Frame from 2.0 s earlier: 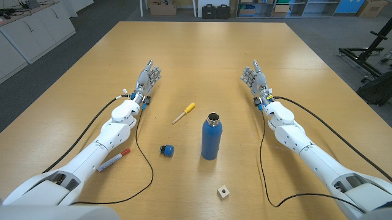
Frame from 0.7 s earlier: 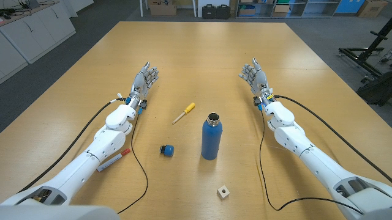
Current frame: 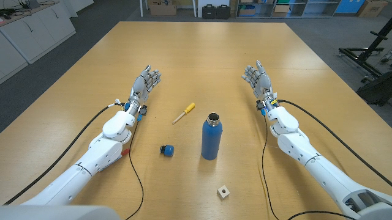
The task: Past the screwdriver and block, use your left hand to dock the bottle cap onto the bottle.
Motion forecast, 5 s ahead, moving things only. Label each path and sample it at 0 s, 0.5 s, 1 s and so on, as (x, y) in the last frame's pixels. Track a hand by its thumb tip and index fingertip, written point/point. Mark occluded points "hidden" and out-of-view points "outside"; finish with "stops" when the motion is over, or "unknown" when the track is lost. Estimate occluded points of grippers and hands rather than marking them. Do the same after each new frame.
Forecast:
left robot hand: (149, 65)/(157, 70) (150, 66)/(158, 71) (151, 67)/(159, 71) (150, 74)/(159, 77) (147, 81)/(156, 82) (145, 87)/(156, 88) (143, 94)/(155, 93) (141, 100)/(154, 99) (140, 106)/(153, 104) (141, 111)/(154, 108) (151, 115)/(157, 110)

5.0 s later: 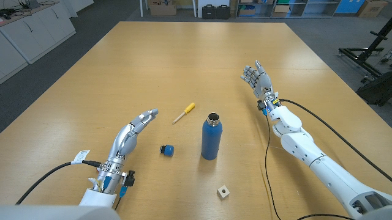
left robot hand: (151, 115)/(157, 110) (154, 119)/(157, 111) (156, 122)/(156, 112) (159, 124)/(157, 113) (163, 129)/(159, 115) (161, 133)/(160, 118) (158, 138)/(161, 122) (155, 143)/(163, 126) (154, 147)/(165, 130) (155, 153)/(167, 133) (156, 156)/(168, 133)

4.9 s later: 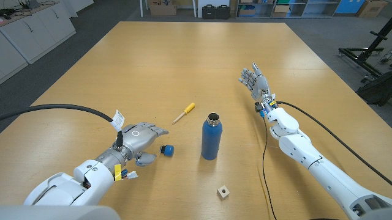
left robot hand: (156, 155)/(168, 133) (156, 158)/(167, 134) (158, 159)/(169, 136) (161, 160)/(171, 139) (163, 160)/(173, 141) (165, 161)/(175, 142) (167, 160)/(177, 143) (169, 158)/(177, 144) (169, 157)/(176, 146) stops

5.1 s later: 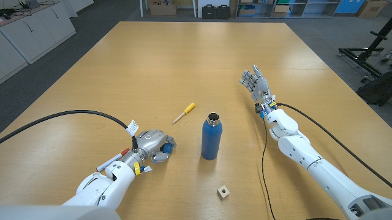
blue bottle cap: (166, 148) (167, 145) (167, 139) (166, 131) (166, 124) (167, 118) (171, 111) (179, 105) (183, 102) (186, 100) (195, 99)
left robot hand: (168, 154)/(175, 146) (169, 152)/(177, 143) (169, 146)/(176, 137) (168, 139)/(175, 129) (168, 132)/(175, 121) (170, 124)/(176, 114) (173, 117)/(180, 107) (182, 110)/(187, 100) (186, 107)/(189, 96) (188, 105)/(191, 95) (196, 104)/(200, 93)

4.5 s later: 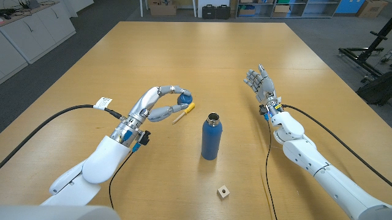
blue bottle cap: (185, 100) (194, 99) (203, 98) (208, 96) (213, 99) (213, 101) (212, 102) (210, 103) (210, 105) (211, 106) (214, 107)
left robot hand: (187, 105)/(190, 95) (196, 104)/(199, 93) (204, 103)/(208, 91) (208, 100)/(213, 89) (212, 102)/(218, 91) (212, 104)/(218, 93) (210, 105)/(216, 94) (208, 107)/(214, 96) (208, 109)/(214, 98) (209, 110)/(216, 100) (213, 110)/(219, 100)

